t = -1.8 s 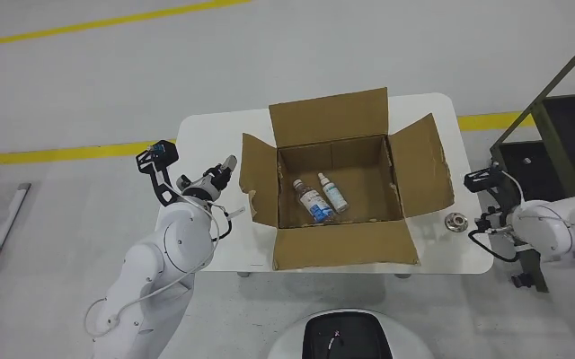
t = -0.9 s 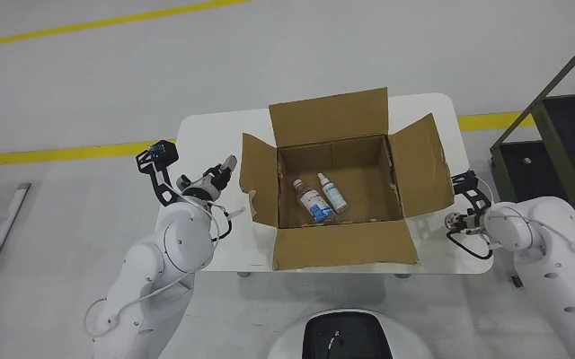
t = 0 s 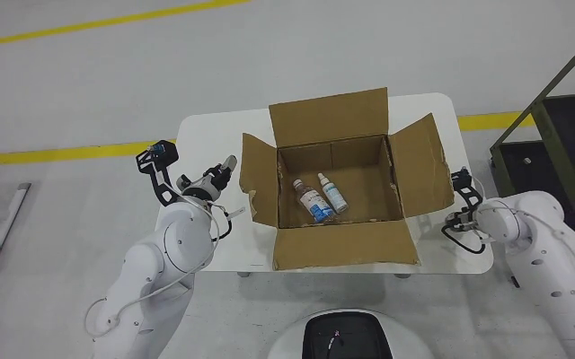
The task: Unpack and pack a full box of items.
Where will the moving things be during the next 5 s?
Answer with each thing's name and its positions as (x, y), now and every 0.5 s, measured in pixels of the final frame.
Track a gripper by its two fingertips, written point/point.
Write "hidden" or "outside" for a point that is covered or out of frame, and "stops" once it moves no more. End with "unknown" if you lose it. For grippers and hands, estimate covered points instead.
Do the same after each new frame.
round metal flange: (456, 222) (454, 215) (487, 139) (425, 163) (364, 186) (351, 191) stops
brown cardboard box: (343, 180) (343, 180) (343, 180) (343, 180) (343, 180) (343, 180) (343, 180) (343, 180) (343, 180) (341, 181) (332, 181)
robot's right gripper: (449, 223)/(468, 218) (451, 213)/(461, 211) (488, 138)/(495, 136) (370, 162)/(378, 159) (349, 185)/(356, 181) (339, 190)/(360, 180) (363, 138)/(388, 128) (483, 134)/(483, 134) (483, 154)/(483, 154) (438, 167)/(439, 166) (384, 162)/(384, 162)

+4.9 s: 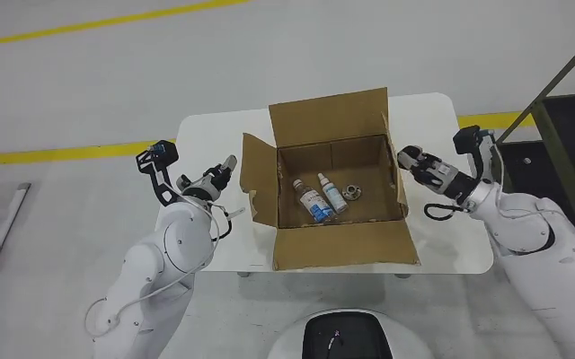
brown cardboard box: (332, 181) (332, 181) (333, 181) (337, 181) (339, 181) (339, 181) (339, 182) (339, 189) (341, 199) stops
robot's left gripper: (187, 185)/(237, 157) (190, 179)/(237, 162) (225, 189)/(226, 189) (275, 175)/(275, 175) (296, 177)/(297, 177) (302, 181)/(302, 181) (305, 180)/(307, 181) (262, 160)/(313, 177) (218, 175)/(273, 178) (214, 178)/(268, 179) (208, 198)/(262, 204)
robot's right gripper: (396, 154)/(397, 154) (371, 173)/(371, 173) (408, 136)/(409, 136) (417, 115)/(418, 115) (398, 104)/(398, 104) (397, 103)/(397, 103) (388, 107)/(388, 107) (381, 111)/(381, 112) (376, 111)/(376, 111) (362, 141)/(363, 141) (356, 153)/(356, 152)

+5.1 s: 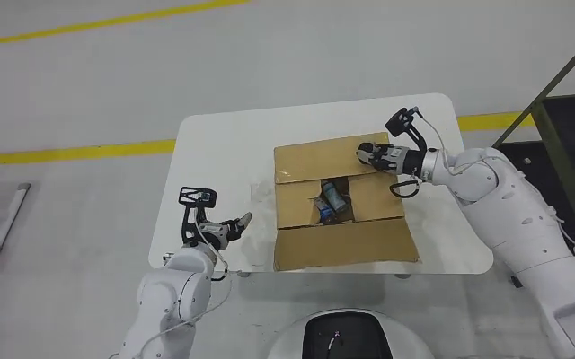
brown cardboard box: (341, 201) (341, 201) (342, 195) (340, 188) stops
clear packing tape strip: (261, 188) (261, 188) (261, 188) (261, 188) (261, 188) (261, 188) (262, 189) (263, 189) (267, 187) (271, 182) (275, 177)
robot's left gripper: (200, 211)/(253, 216) (222, 232)/(271, 255) (242, 212)/(290, 246) (232, 189)/(285, 207) (232, 189)/(283, 203) (212, 203)/(265, 210) (213, 206)/(265, 215) (233, 192)/(280, 205) (231, 182)/(278, 187) (225, 171)/(273, 174) (228, 149)/(281, 157)
robot's right gripper: (356, 153)/(356, 153) (355, 156)/(355, 156) (354, 153)/(354, 153) (357, 133)/(358, 132) (342, 163)/(342, 163) (338, 166)/(339, 165) stops

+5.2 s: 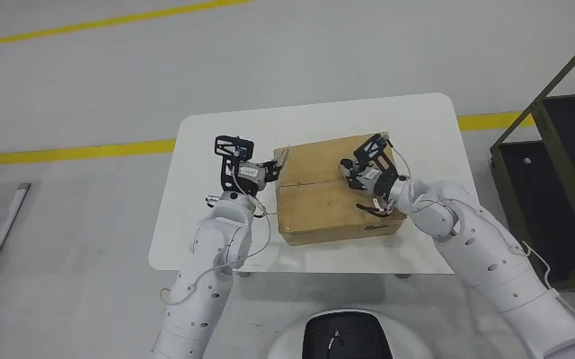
clear packing tape strip: (277, 175) (300, 176) (322, 176) (336, 177) stops
robot's left gripper: (235, 140)/(291, 153) (275, 134)/(329, 159) (317, 132)/(367, 167) (344, 126)/(393, 166) (266, 130)/(321, 151) (229, 180)/(231, 180) (210, 179)/(260, 184) (209, 176)/(267, 184) (210, 173)/(267, 181) (215, 164)/(273, 173) (235, 158)/(264, 163)
robot's right gripper: (339, 166)/(339, 166) (371, 140)/(371, 140) (422, 131)/(423, 131) (436, 132)/(436, 132) (405, 131)/(405, 131) (366, 135)/(367, 135) (368, 156)/(380, 143) (361, 195)/(378, 162) (358, 187)/(368, 167) (366, 169)/(366, 169) (392, 142)/(393, 142)

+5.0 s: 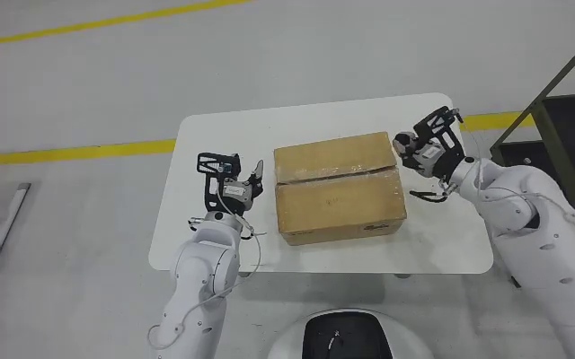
robot's left gripper: (235, 158)/(264, 163) (216, 161)/(273, 169) stops
robot's right gripper: (392, 142)/(393, 142) (377, 162)/(391, 157) (397, 163)/(415, 160) (410, 159)/(424, 158) (410, 159)/(424, 158) (397, 160)/(411, 155) (370, 166)/(382, 163) (368, 168)/(380, 166) (361, 171)/(375, 167) (356, 171)/(371, 167) (353, 172)/(368, 168)

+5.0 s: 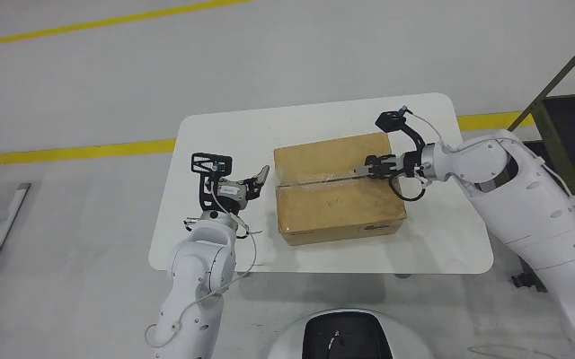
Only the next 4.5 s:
robot's left gripper: (213, 161)/(271, 169) (213, 161)/(271, 169) (213, 161)/(271, 169) (213, 161)/(271, 169) (230, 155)/(281, 165) (293, 163)/(293, 163) (303, 171)/(303, 171) (300, 173)/(301, 174) (303, 173)/(304, 173) (305, 174)/(305, 174)
robot's right gripper: (353, 172)/(368, 168) (346, 177)/(354, 174) (353, 172)/(354, 172) (380, 159)/(380, 159) (387, 162)/(387, 162) (386, 164)/(386, 164) (384, 165)/(384, 165) (384, 160)/(394, 158) (402, 138)/(427, 137) (401, 138)/(403, 138)

